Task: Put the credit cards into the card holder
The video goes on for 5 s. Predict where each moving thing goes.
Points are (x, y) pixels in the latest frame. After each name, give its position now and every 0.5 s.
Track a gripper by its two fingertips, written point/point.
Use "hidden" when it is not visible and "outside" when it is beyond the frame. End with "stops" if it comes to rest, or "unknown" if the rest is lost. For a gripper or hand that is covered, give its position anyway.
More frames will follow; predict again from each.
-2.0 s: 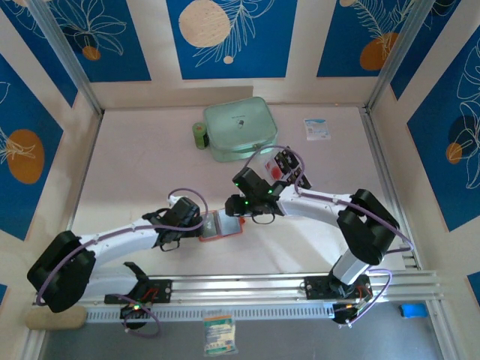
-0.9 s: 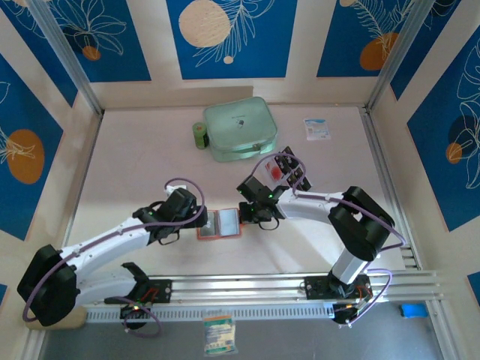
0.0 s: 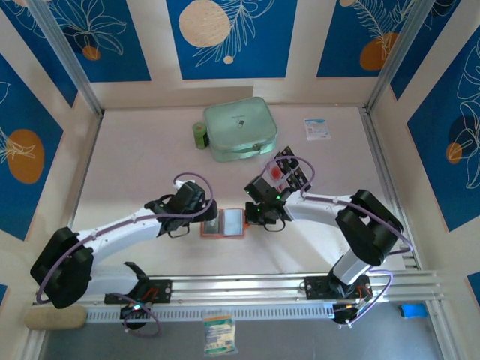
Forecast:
robot's left gripper: (185, 211)/(210, 208) (190, 213)/(216, 210) (197, 214)/(223, 212) (202, 215)/(227, 214) (201, 217)/(226, 218) (200, 220)/(225, 221) (200, 220)/(220, 221) (200, 220)/(219, 221) (200, 220)/(219, 221) (200, 220)/(219, 221) (193, 212)/(217, 212)
robot's right gripper: (250, 218)/(252, 218) (250, 208)/(255, 209) (238, 214)/(238, 215) (241, 212)/(241, 212) (239, 214)/(240, 214) (234, 213)/(234, 213) (234, 213)/(235, 213) (233, 210)/(236, 211) (231, 213)/(237, 215) (227, 211)/(232, 213) (217, 206)/(228, 210)

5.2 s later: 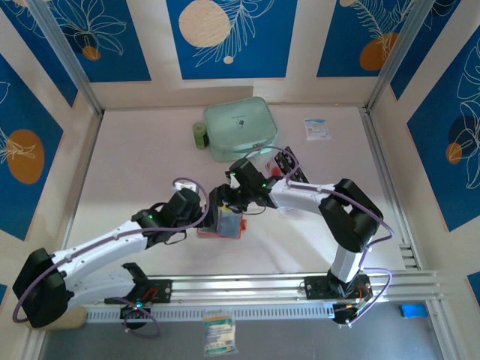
robot's left gripper: (188, 210)/(212, 210) (183, 212)/(207, 212) (183, 219)/(208, 219) (184, 221)/(208, 220) (184, 220)/(208, 220) (184, 220)/(209, 220) (185, 220)/(209, 219) (190, 213)/(214, 212) stops
robot's right gripper: (210, 203)/(222, 207) (204, 206)/(215, 211) (204, 202)/(215, 207) (225, 206)/(237, 209) (244, 219)/(253, 219) (253, 217)/(255, 217) (256, 203)/(267, 203) (275, 180)/(286, 180) (278, 177)/(288, 175) (284, 187)/(293, 184) (287, 193)/(292, 191)

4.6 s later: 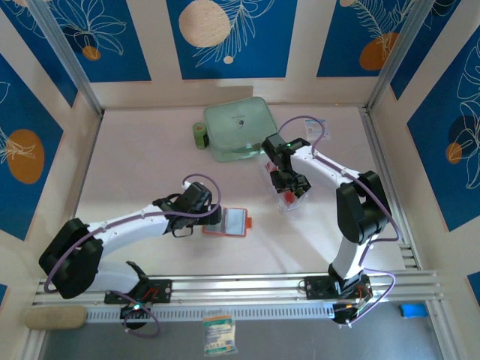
red and white credit card: (288, 195) (287, 195) (286, 195) (285, 194) (283, 193) (281, 192) (278, 191) (276, 192) (266, 198) (254, 208) (247, 210)
robot's left gripper: (190, 213)/(215, 213) (190, 213)/(215, 212) (190, 215)/(215, 214) (190, 215)/(215, 214) (191, 211)/(216, 211) (197, 212)/(221, 212) (205, 218)/(230, 218) (208, 223)/(233, 223) (201, 216)/(227, 215) (191, 219)/(217, 217) (188, 223)/(214, 222)
robot's right gripper: (285, 189)/(294, 187) (287, 193)/(292, 191) (285, 191)/(290, 190) (288, 190)/(288, 190) (286, 183)/(286, 183) (281, 181)/(281, 181) (286, 187)/(286, 187) (286, 188)/(286, 188) (273, 196)/(273, 196) (260, 208)/(261, 208) (252, 211)/(252, 211)

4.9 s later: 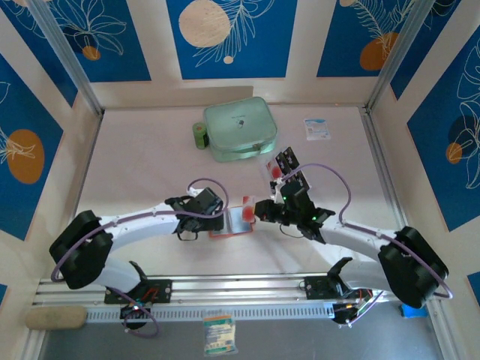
red and white credit card: (248, 209) (240, 212) (235, 212) (233, 212) (232, 213) (231, 214) (232, 215) (232, 217) stops
robot's left gripper: (189, 221)/(216, 220) (186, 225)/(213, 224) (184, 228)/(210, 227) stops
robot's right gripper: (255, 208)/(255, 208) (246, 212)/(247, 212) (242, 211)/(242, 211) (240, 210)/(240, 210) (239, 211)/(239, 211) (238, 212)/(238, 212) (237, 212)/(238, 212) (239, 214)/(239, 215) stops

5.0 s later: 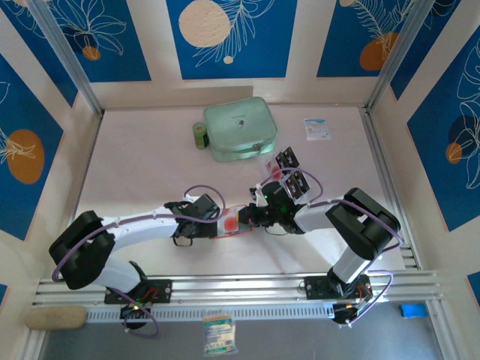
red and white credit card: (230, 220) (230, 220) (230, 220) (229, 220) (229, 221) (229, 221) (228, 222) (228, 222) (226, 222) (220, 223) (218, 223)
robot's left gripper: (183, 229)/(209, 228) (183, 229)/(209, 228) (183, 229)/(209, 228) (183, 229)/(209, 228) (183, 228)/(209, 228) (183, 229)/(209, 228) (183, 228)/(209, 228) (175, 222)/(201, 218) (171, 227)/(198, 224) stops
robot's right gripper: (238, 217)/(238, 217) (238, 219)/(238, 219) (237, 218)/(238, 218) (237, 219)/(237, 219) (238, 219)/(239, 219) (236, 219)/(237, 219) (231, 218)/(237, 219) (232, 210)/(235, 210) (232, 219)/(234, 219) (223, 221)/(224, 220) (229, 212)/(230, 212)

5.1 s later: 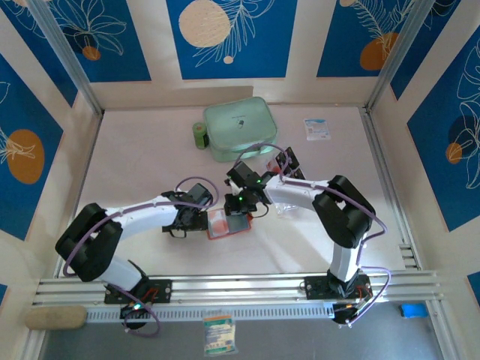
robot's right gripper: (229, 213)/(230, 212) (227, 218)/(228, 218) (225, 220)/(226, 220) (226, 220)/(227, 220) (225, 222)/(226, 222) (225, 225)/(225, 225) (223, 227)/(223, 227) (227, 215)/(228, 215) (225, 215)/(225, 215) (223, 219)/(224, 219) (223, 213)/(223, 213)

